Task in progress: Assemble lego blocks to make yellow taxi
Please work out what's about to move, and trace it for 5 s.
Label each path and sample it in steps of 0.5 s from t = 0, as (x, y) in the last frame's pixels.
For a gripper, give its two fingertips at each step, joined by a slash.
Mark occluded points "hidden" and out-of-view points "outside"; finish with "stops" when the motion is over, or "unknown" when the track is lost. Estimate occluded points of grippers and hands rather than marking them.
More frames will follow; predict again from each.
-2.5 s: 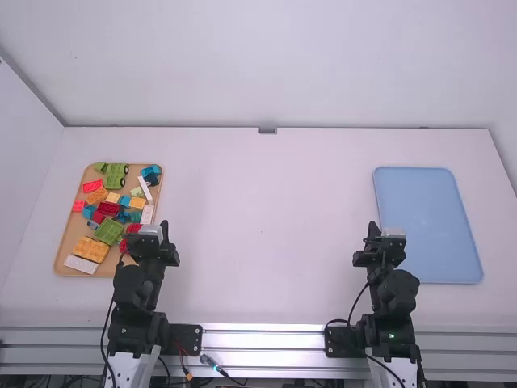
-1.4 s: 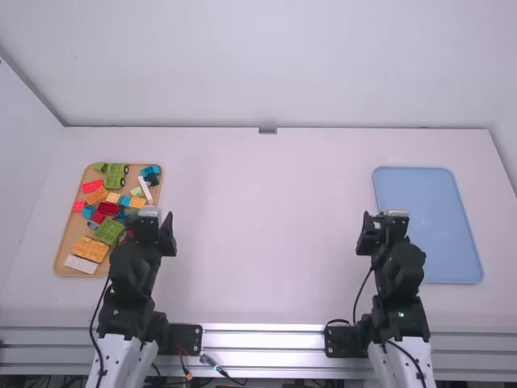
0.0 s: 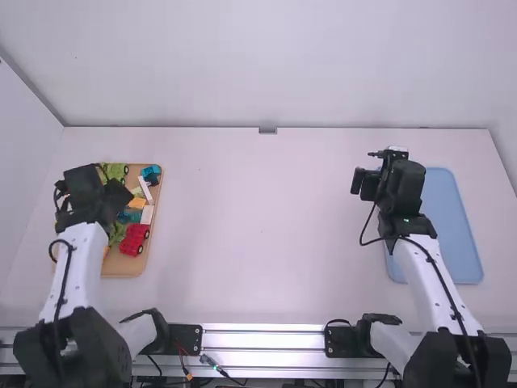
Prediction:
robot's left gripper: (90, 215)/(119, 191) (80, 255)/(100, 226) (80, 258)/(97, 232) (75, 257)/(93, 228) (74, 261)/(86, 239) (80, 262)/(95, 237) (88, 265)/(102, 241) (73, 252)/(90, 224) (68, 263)/(80, 234) (74, 260)/(85, 234) (83, 265)/(94, 241)

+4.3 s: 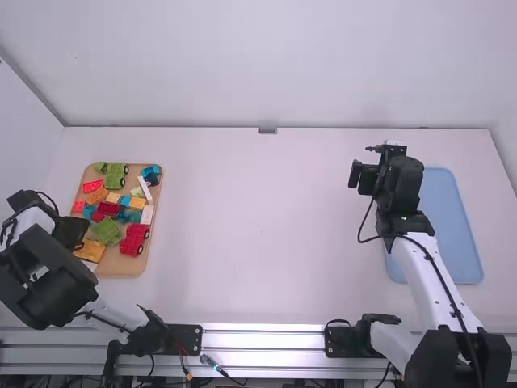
yellow wheeled car base: (87, 250) (88, 250) (90, 246) (91, 241) (90, 241) (90, 241) (90, 236) (139, 191) (226, 199) (262, 232) (263, 247)
green truck-bed block: (107, 231) (109, 230) (115, 223) (120, 214) (120, 214) (120, 214) (120, 214) hidden (120, 214) stops
robot's left gripper: (73, 259)/(84, 234) (80, 264)/(90, 238) (88, 257)/(102, 234) (92, 253)/(105, 232) (90, 253)/(99, 227) (93, 248)/(97, 234) (97, 250)/(102, 234) (117, 203)/(131, 193) (228, 199)/(238, 213) (260, 229)/(260, 245) (257, 240)/(256, 255)

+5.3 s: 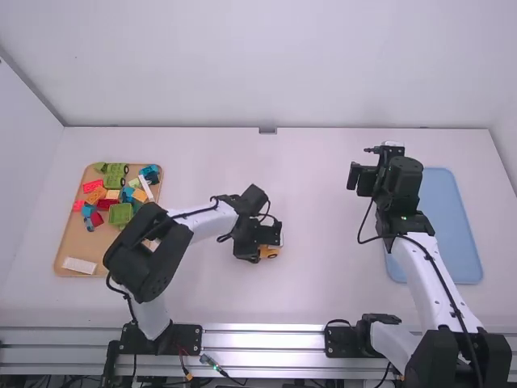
robot's left gripper: (256, 243)/(256, 258) (253, 226)/(254, 256) (203, 159)/(223, 188) (91, 154)/(127, 143) (83, 175)/(116, 162) (102, 187)/(123, 173) (122, 188)/(143, 172) (124, 186)/(147, 166) (125, 195)/(146, 173) (123, 197)/(144, 175) (131, 195)/(149, 177)
robot's right gripper: (352, 164)/(388, 165) (352, 164)/(388, 165) (352, 164)/(389, 164) (353, 155)/(391, 156) (332, 150)/(370, 143) (341, 149)/(379, 147) (334, 151)/(371, 146) stops

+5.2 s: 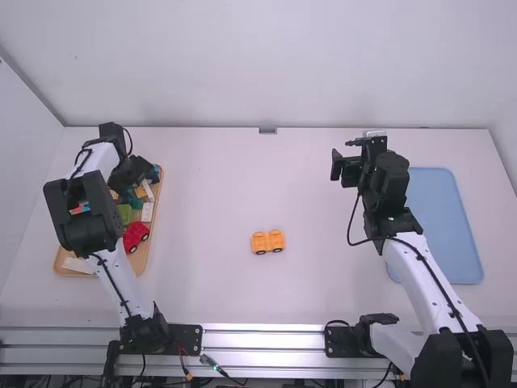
robot's left gripper: (132, 194)/(149, 176) (129, 196)/(145, 182) (127, 194)/(144, 181) (126, 193)/(141, 180) (126, 193)/(138, 184) (128, 193)/(141, 185) (129, 189)/(139, 183) (124, 194)/(134, 187) (127, 195)/(140, 187) (132, 194)/(145, 189) (136, 197)/(146, 193)

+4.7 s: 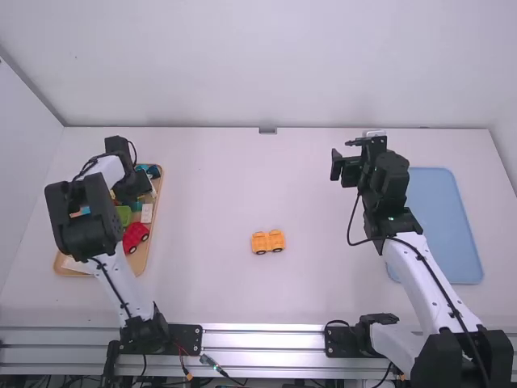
small yellow brick: (140, 194) hidden hidden hidden (202, 161) (249, 177) (260, 183) (263, 187) (264, 189) (265, 190) (268, 190)
robot's left gripper: (133, 197)/(147, 191) (137, 195)/(144, 192) (137, 193)/(141, 191) (134, 166)/(140, 164) (201, 164)/(205, 165) (251, 183)/(253, 186) (258, 185)/(260, 189) (261, 189)/(262, 194) (264, 192)/(264, 197) (264, 195)/(265, 200) (264, 181)/(266, 208)
robot's right gripper: (332, 151)/(369, 146) (332, 151)/(369, 146) (333, 150)/(369, 146) (333, 150)/(369, 149) (302, 154)/(329, 147) (283, 170)/(293, 154) (274, 192)/(275, 171) (270, 198)/(268, 181) (265, 199)/(263, 185) stops

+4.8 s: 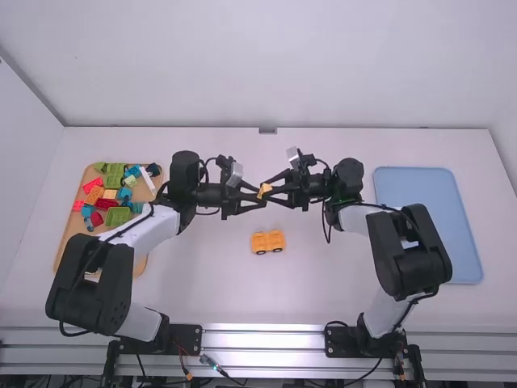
small yellow brick: (265, 191) (273, 189) (281, 187) hidden (314, 238) (313, 239) (312, 240) hidden hidden hidden hidden
robot's left gripper: (264, 194)/(265, 200) (260, 178)/(267, 205) (248, 175)/(264, 195) (232, 166)/(250, 187) (209, 162)/(229, 178) (208, 161)/(227, 178) (208, 161)/(227, 177) (208, 161)/(227, 178) (208, 161)/(227, 178) (213, 164)/(230, 184) (245, 196)/(251, 226)
robot's right gripper: (264, 197)/(262, 189) (268, 188)/(268, 182) (277, 184)/(282, 182) (296, 211)/(301, 204) (307, 241)/(307, 233) (306, 244)/(306, 236) (304, 247)/(303, 239) (300, 243)/(300, 235) (300, 247)/(299, 232) (304, 250)/(303, 222) (298, 215)/(301, 185)

